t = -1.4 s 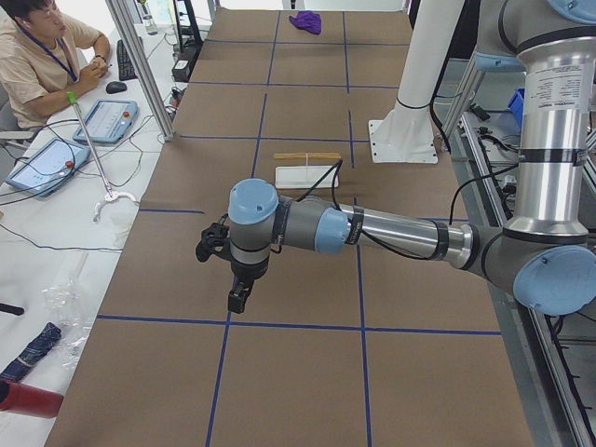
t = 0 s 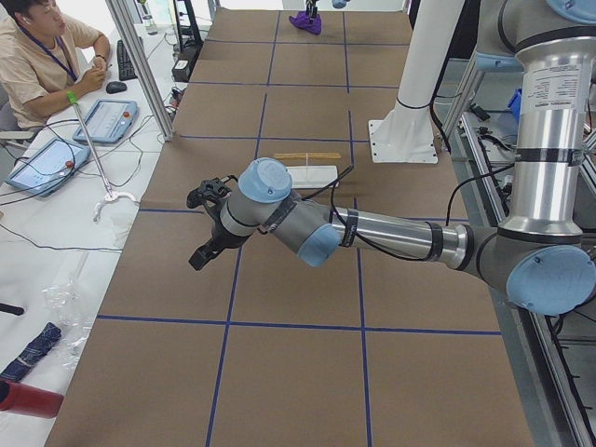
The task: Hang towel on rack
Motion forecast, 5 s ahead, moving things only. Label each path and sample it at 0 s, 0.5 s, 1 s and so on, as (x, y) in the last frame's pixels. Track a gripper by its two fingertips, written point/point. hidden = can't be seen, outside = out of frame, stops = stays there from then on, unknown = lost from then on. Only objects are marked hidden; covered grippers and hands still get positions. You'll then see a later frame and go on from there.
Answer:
purple towel: (306, 22) (306, 22) (306, 22) (303, 25) (296, 30) (288, 36) (276, 53) (269, 77) (274, 91) (278, 105) (280, 109)
left gripper: (195, 269)/(198, 263) (195, 268)/(198, 261) (195, 266)/(198, 260) (195, 265)/(199, 258) (196, 260)/(199, 254) (196, 255)/(200, 250) (204, 233)/(208, 227) (221, 193)/(225, 188) (241, 154)/(245, 149) (261, 114)/(265, 110) (269, 105)/(274, 101)
right gripper: (308, 18)/(314, 20) (311, 21)/(316, 23) (314, 24)/(318, 25) (310, 23)/(313, 23) (299, 18)/(303, 19) (289, 14)/(292, 15) (278, 25)/(281, 26) (274, 43)/(277, 45) (281, 53)/(285, 54) (288, 62)/(292, 64) (292, 64)/(296, 66)

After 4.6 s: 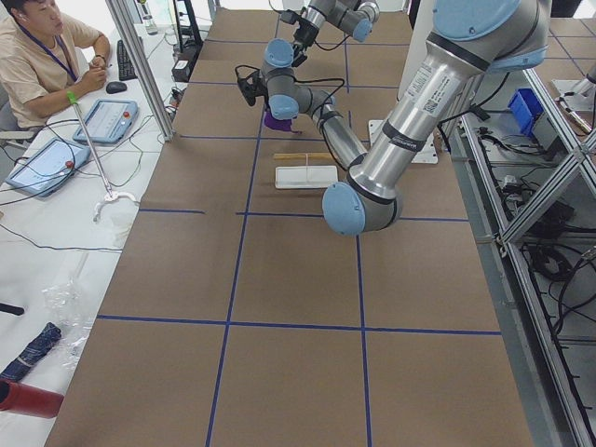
purple towel: (279, 108) (281, 109) (282, 110) (282, 114) (279, 122) (277, 129) (286, 137) (292, 153) (293, 159) stops
left gripper: (265, 105)/(270, 101) (270, 105)/(275, 101) (274, 105)/(279, 101) (277, 106)/(282, 102) (277, 107)/(282, 104) (278, 109)/(283, 106) (285, 123)/(289, 121) (293, 154)/(296, 153) (291, 174)/(294, 170) (286, 189)/(289, 185) (275, 216)/(278, 210)
right gripper: (290, 64)/(293, 66) (292, 64)/(296, 65) (295, 63)/(299, 65) (298, 62)/(303, 64) (301, 60)/(308, 64) (302, 59)/(310, 63) (288, 59)/(297, 63) (282, 50)/(291, 59) (280, 39)/(288, 50) (278, 28)/(285, 38) (282, 19)/(288, 28)

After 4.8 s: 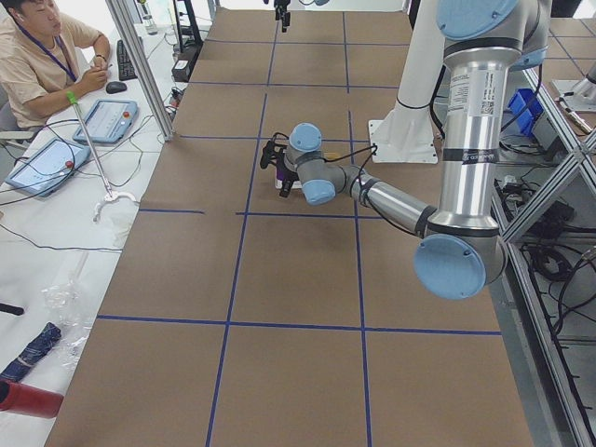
left gripper: (283, 197)/(286, 192) (266, 235)/(269, 229) (249, 273)/(251, 267) (247, 293)/(249, 287) (252, 306)/(254, 299) (256, 318)/(259, 311) (254, 317)/(257, 311) stops
right gripper: (277, 22)/(284, 33) (288, 15)/(292, 23) (298, 9)/(300, 14) (302, 6)/(304, 11) stops

